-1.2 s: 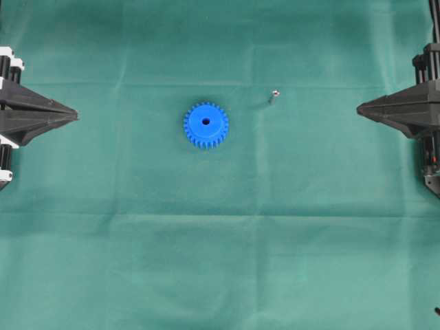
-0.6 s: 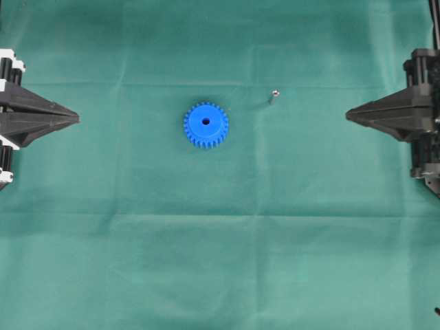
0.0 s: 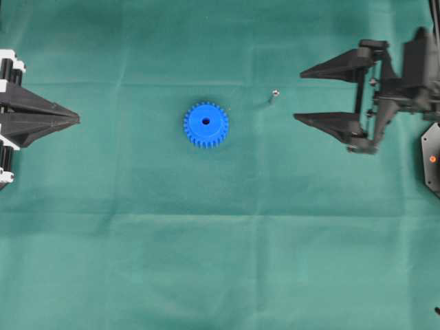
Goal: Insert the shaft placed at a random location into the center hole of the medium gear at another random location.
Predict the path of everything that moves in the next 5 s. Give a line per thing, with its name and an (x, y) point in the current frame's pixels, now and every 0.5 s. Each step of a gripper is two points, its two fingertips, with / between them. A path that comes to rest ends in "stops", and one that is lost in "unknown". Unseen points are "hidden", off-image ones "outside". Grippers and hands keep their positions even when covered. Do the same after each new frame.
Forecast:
small metal shaft: (274, 98) (274, 98) (274, 98) (273, 98) (273, 98) (270, 88) (258, 94) (221, 111) (208, 115) stops
robot's right gripper: (291, 117)/(297, 71) (269, 108)/(279, 69) (266, 109)/(277, 73) (267, 99)/(271, 85) (268, 94)/(270, 89) (268, 81)/(269, 75) (254, 91)/(256, 85) (208, 108)/(209, 102) (201, 112)/(202, 106) (200, 113)/(201, 108) (192, 111)/(193, 104)

